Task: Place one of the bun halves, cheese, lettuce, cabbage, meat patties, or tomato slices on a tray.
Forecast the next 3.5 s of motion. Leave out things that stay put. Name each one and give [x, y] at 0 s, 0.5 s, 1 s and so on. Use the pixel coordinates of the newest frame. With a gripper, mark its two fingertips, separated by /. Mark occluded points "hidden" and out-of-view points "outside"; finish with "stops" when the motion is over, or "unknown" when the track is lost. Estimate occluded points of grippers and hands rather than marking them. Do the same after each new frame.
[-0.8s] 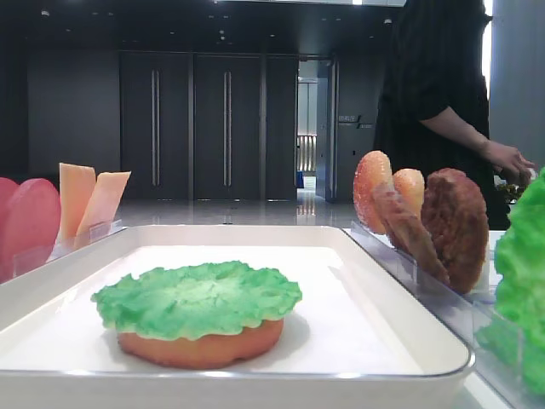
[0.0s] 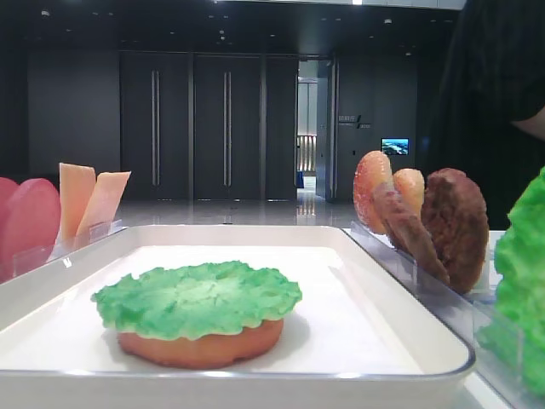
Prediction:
black robot gripper: outside outside outside outside outside [39, 62]/[0, 62] [50, 92]/[0, 92] [59, 123]/[0, 123]

